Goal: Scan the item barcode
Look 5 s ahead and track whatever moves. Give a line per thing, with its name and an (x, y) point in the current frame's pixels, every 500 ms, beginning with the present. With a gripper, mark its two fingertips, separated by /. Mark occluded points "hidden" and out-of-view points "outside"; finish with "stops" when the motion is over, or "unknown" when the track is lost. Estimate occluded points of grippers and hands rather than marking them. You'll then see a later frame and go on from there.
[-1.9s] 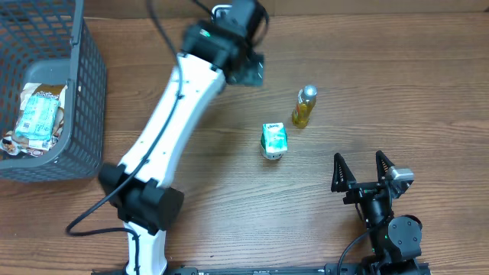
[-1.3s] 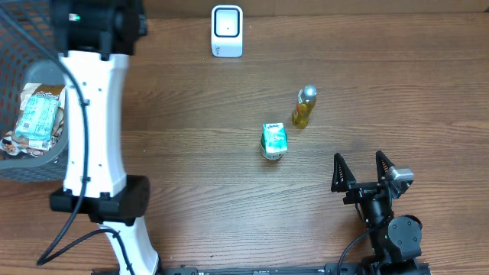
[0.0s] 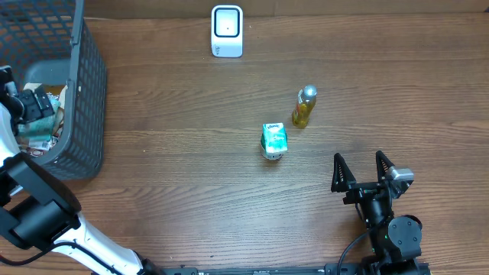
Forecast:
brown and white snack bag: (37, 120) (37, 120) (38, 119) (38, 119) (40, 119) (47, 95) (62, 60) (148, 94) (209, 128) (219, 142) (209, 143)
flat teal wipes packet: (37, 117) (37, 117) (39, 116) (42, 116) (42, 116) (33, 87) (31, 45) (134, 82) (204, 123) hidden hidden
robot's left gripper: (10, 121)/(50, 107) (15, 119)/(54, 110) (21, 128)/(59, 120) (27, 131)/(60, 123) (38, 129)/(49, 125) (7, 86)/(18, 79) (52, 69)/(65, 63) (154, 100)/(166, 97) (201, 135)/(211, 133) (210, 148)/(220, 146) (193, 144)/(202, 142)

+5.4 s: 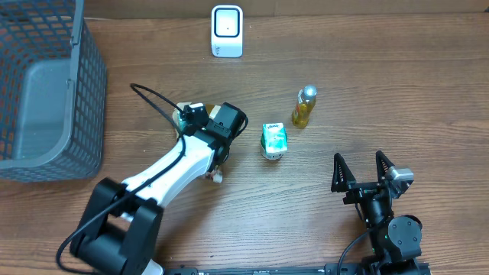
brown and white snack bag: (200, 142) (197, 147) (197, 149) (197, 149) (197, 151) (196, 152) (196, 152) (195, 151) (195, 150) (194, 146) (194, 144)
flat teal wipes packet: (195, 136) hidden (202, 145) (202, 144) (206, 136) (222, 144) (228, 148) stops
robot's left gripper: (183, 145)/(197, 142) (182, 134)/(218, 134) (176, 133)/(205, 132) (185, 152)/(203, 148) (194, 150)/(196, 150) (216, 144)/(218, 144) (206, 143)/(221, 141) (192, 177)/(193, 177) (189, 176)/(190, 176) (190, 170)/(190, 170) (177, 130)/(190, 129)

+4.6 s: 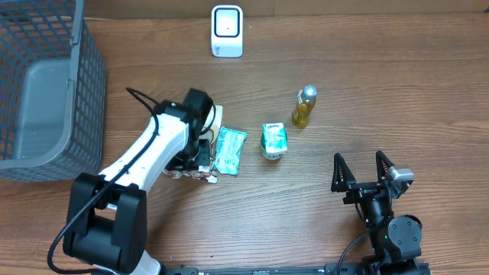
robot's left gripper: (189, 168)/(189, 168) (157, 127)/(192, 121) (150, 128)/(190, 119) stops
robot's right gripper: (339, 155)/(376, 152) (339, 155)/(376, 152) (339, 155)/(376, 152) (339, 155)/(376, 152) (339, 155)/(376, 152) (339, 155)/(376, 152) (339, 155)/(376, 152) (337, 156)/(373, 152) (341, 155)/(377, 154) (384, 159)/(429, 158) (377, 114)/(425, 123)

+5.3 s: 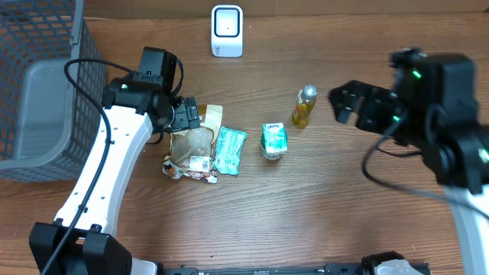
small teal tissue pack: (274, 137) (274, 137) (274, 137) (274, 137) (273, 137) (254, 136) (249, 141) (254, 146) (267, 141) (251, 143) (251, 147)
green-lidded jar: (274, 147) (274, 147) (274, 147) (274, 147) (274, 147) (274, 147) (274, 147) (274, 147) (293, 146) stops
robot's right gripper: (329, 96)/(370, 105) (292, 116)/(309, 119) (261, 136)/(278, 134) (263, 137)/(277, 135) (270, 135)/(271, 135) (247, 128)/(247, 128) (237, 131)/(237, 131) (259, 137)/(259, 137) (269, 132)/(269, 132) (255, 138)/(255, 138) (252, 141)/(257, 142)

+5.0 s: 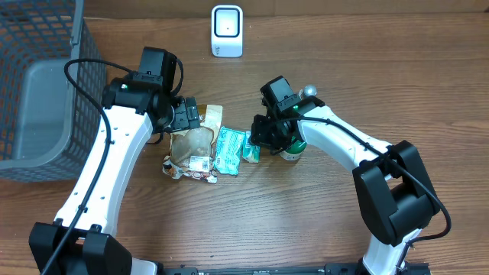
robot's right gripper: (252, 141)/(257, 142) (250, 141)/(250, 141) (247, 141)/(249, 142) (250, 143)/(258, 145) (257, 146)/(266, 148) (261, 134)/(272, 136) (287, 131)/(325, 139) (287, 133)/(323, 142) (286, 135)/(319, 140) (284, 138)/(319, 141) (277, 138)/(315, 137)

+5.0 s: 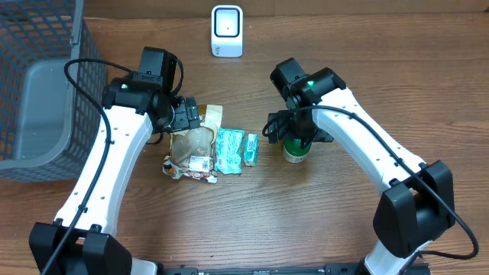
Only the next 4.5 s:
green-lidded jar: (296, 147) (295, 148) (286, 148) (281, 148) (280, 148) (281, 151) (282, 155) (281, 158) stops
robot's right gripper: (277, 138)/(315, 137) (278, 145)/(315, 142) (263, 156)/(298, 152) (265, 139)/(301, 143) (272, 135)/(301, 143) (276, 140)/(299, 147) (271, 153)/(295, 158) (264, 151)/(300, 159) (265, 154)/(300, 162) (268, 156)/(299, 162)

